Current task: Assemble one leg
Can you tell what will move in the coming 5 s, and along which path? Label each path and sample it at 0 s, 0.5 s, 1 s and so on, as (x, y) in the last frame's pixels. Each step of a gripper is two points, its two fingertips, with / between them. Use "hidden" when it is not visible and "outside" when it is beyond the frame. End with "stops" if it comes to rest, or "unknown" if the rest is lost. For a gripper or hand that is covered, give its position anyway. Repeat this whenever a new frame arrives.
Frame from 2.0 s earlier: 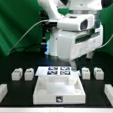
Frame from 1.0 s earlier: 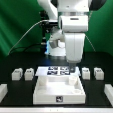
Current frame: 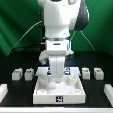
white square tabletop: (59, 89) (59, 89) (59, 90) (58, 91) (62, 93) (73, 95) (85, 97) stops
robot gripper: (58, 84)/(58, 75) (57, 88)/(57, 79) (56, 85)/(56, 82) (56, 84)/(56, 82) (61, 85)/(61, 83) (70, 87)/(70, 85) (81, 90)/(80, 88) (80, 92)/(79, 86) (80, 91)/(79, 85) (80, 91)/(78, 83) (82, 84)/(85, 76)

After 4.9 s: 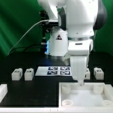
white table leg with tags: (99, 74) (99, 74) (99, 74) (99, 74) (99, 74) (99, 74) (99, 74) (101, 73) (101, 73) (103, 67) (101, 54)
robot gripper: (81, 86)/(82, 77) (87, 78)/(100, 72) (93, 74)/(111, 72) (94, 74)/(110, 72) (94, 74)/(110, 73) (94, 74)/(109, 74) (95, 76)/(107, 76) (97, 76)/(106, 76) (97, 76)/(106, 76) (99, 69)/(108, 68) (96, 52)/(107, 51)

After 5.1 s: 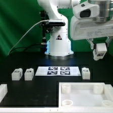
white table leg with tags: (100, 52) (103, 58) (105, 63) (110, 76) (111, 85) (110, 89) (108, 88) (108, 89) (108, 90) (107, 91) (107, 90)
robot gripper: (95, 49)/(106, 47) (97, 53)/(108, 52) (98, 58)/(111, 56) (102, 69)/(112, 67) (104, 78)/(112, 76) (103, 81)/(112, 79) (100, 81)/(112, 79) (101, 82)/(112, 80) (101, 84)/(112, 82) (99, 85)/(112, 83) (97, 84)/(112, 81)

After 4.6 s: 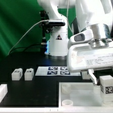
white table leg with tags: (107, 91) (107, 90) (106, 90) (106, 90) (106, 90) (109, 91) stops
robot gripper: (99, 85)/(112, 83) (96, 83)/(112, 81) (94, 81)/(112, 78) (91, 79)/(112, 76) (99, 86)/(112, 80) (108, 86)/(112, 82) (108, 86)/(112, 82) (106, 87)/(112, 82) (105, 88)/(112, 83) (103, 89)/(112, 83) (102, 89)/(112, 85)

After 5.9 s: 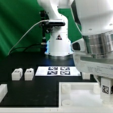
robot gripper: (102, 87)/(112, 91) (104, 85)/(112, 90) (103, 84)/(112, 90) (100, 82)/(112, 89) (96, 88)/(112, 85) (102, 87)/(112, 86) (102, 86)/(112, 88) (103, 84)/(112, 90) (103, 83)/(112, 92) (100, 84)/(112, 88) (96, 88)/(112, 85)

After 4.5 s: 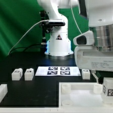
robot gripper: (100, 84)/(112, 88) (96, 88)/(112, 85) (100, 87)/(112, 87) (100, 84)/(110, 89) (105, 82)/(112, 91) (100, 82)/(112, 91) (96, 86)/(112, 86) (98, 87)/(112, 88) (101, 86)/(112, 90) (104, 85)/(112, 92) (101, 86)/(112, 93)

